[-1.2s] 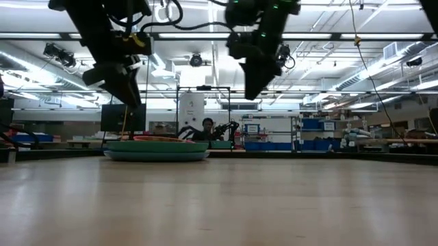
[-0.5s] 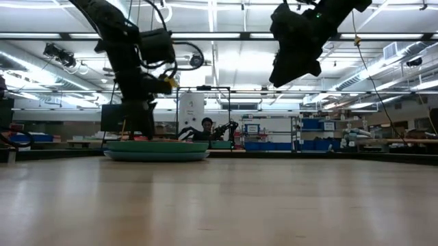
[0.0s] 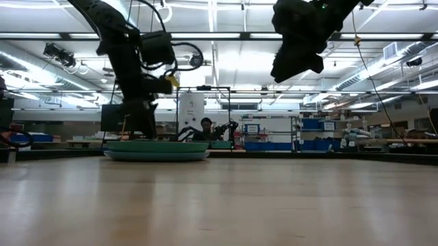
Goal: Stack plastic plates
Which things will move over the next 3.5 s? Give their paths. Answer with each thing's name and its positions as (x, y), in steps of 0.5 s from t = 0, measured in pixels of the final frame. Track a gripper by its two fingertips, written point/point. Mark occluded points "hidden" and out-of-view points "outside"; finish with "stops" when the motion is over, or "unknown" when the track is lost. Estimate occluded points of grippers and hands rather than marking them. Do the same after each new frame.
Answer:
robot's left gripper: (155, 135)/(152, 139) (164, 116)/(161, 116) (155, 86)/(154, 83) (129, 83)/(127, 79) (117, 65)/(114, 61) (116, 61)/(114, 56) stops
robot's right gripper: (271, 76)/(275, 83) (289, 87)/(292, 93) (310, 74)/(311, 81) (330, 59)/(330, 67) (337, 56)/(338, 63) stops

